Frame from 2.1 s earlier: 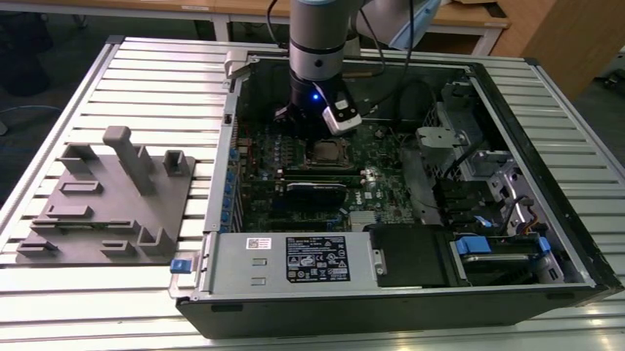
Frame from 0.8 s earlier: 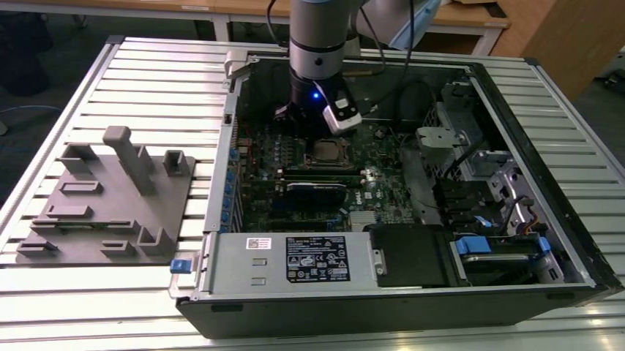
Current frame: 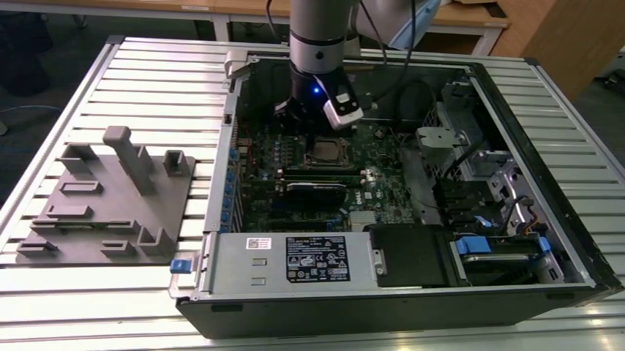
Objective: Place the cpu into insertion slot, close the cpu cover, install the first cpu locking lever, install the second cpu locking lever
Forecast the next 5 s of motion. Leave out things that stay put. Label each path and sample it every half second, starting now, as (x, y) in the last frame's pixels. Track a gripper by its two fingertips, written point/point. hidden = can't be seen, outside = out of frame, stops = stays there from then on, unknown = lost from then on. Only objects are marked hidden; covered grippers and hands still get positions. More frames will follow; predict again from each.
gripper: (310, 149)/(309, 149) (310, 147)/(310, 147) (310, 147)/(310, 147) (311, 147)/(310, 147) (311, 147)/(311, 147) (312, 147)/(312, 147) (313, 147)/(313, 147) (316, 147)/(315, 147) (319, 147)/(319, 147) stops

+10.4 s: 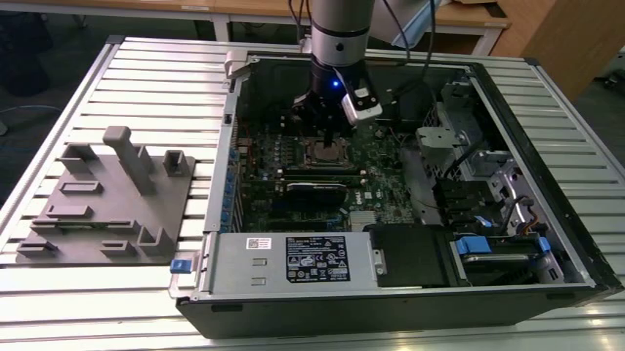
gripper: (328, 145)/(327, 145) (328, 143)/(328, 143) (328, 140)/(328, 140) (329, 137)/(329, 137) (329, 135)/(329, 135) stops

